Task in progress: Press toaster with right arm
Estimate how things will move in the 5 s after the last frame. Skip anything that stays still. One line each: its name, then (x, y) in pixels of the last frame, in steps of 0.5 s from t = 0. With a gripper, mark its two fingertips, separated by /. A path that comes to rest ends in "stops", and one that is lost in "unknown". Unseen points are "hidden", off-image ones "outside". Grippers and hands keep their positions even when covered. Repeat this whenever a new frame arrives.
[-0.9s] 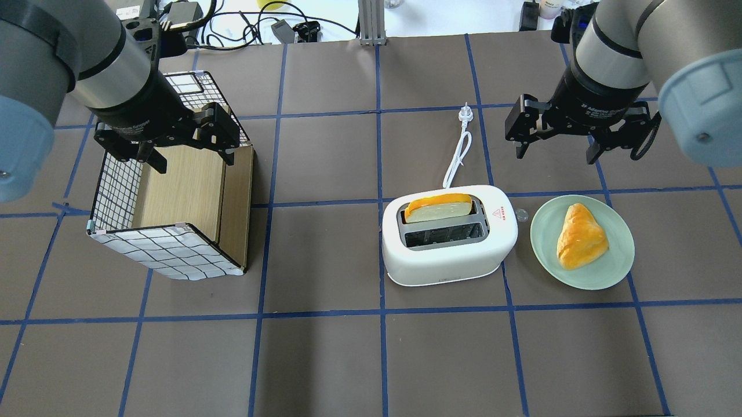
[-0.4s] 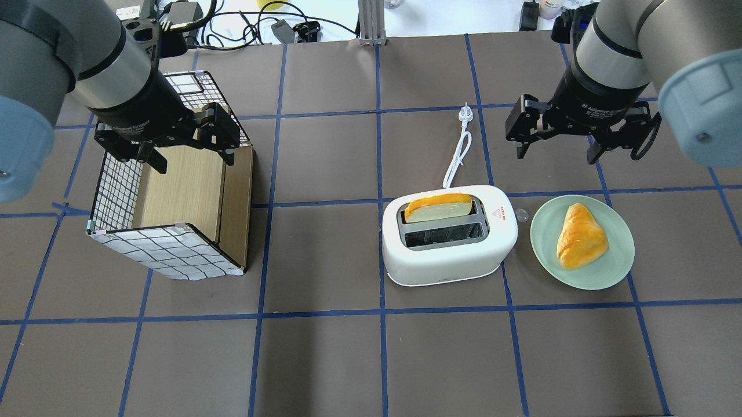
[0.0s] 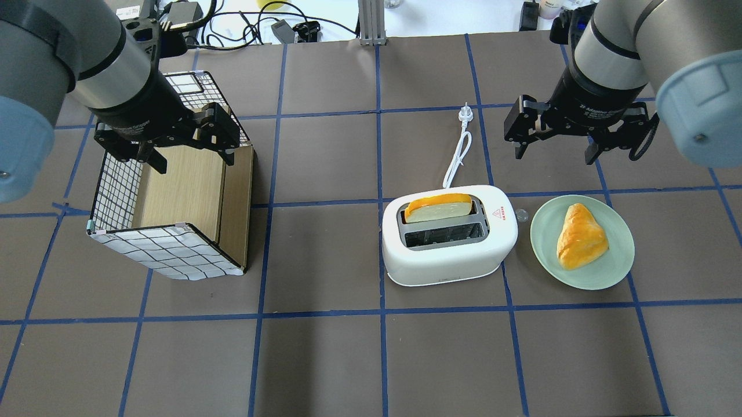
robot's right gripper: (521, 153)/(585, 159) (522, 150)/(586, 156) (522, 144)/(585, 150) (520, 149)/(583, 155) (521, 154)/(584, 160) (522, 152)/(582, 157) (537, 157)/(565, 159) (558, 150)/(559, 150) (553, 160)/(553, 160) (551, 186)/(551, 186) (534, 203)/(534, 203)

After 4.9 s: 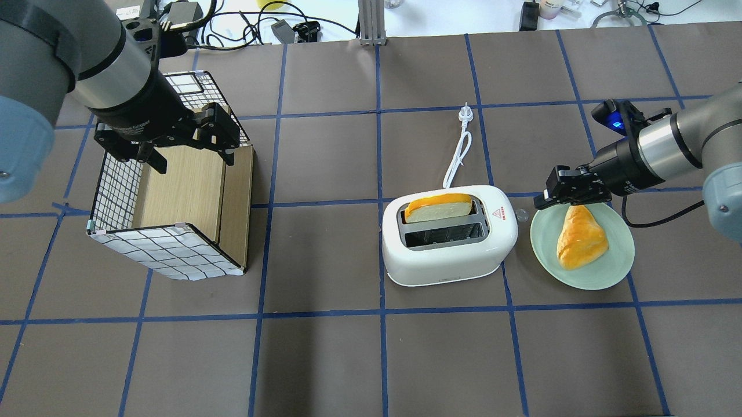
robot's right gripper: (537, 202)/(537, 202) (525, 206)/(526, 207) (523, 210)/(523, 210) (521, 211)/(522, 211) (519, 214)/(519, 214) (519, 216)/(519, 216) (530, 210)/(530, 210) (549, 202)/(549, 202) (574, 191)/(586, 196) (584, 183)/(632, 193) (570, 161)/(631, 169)

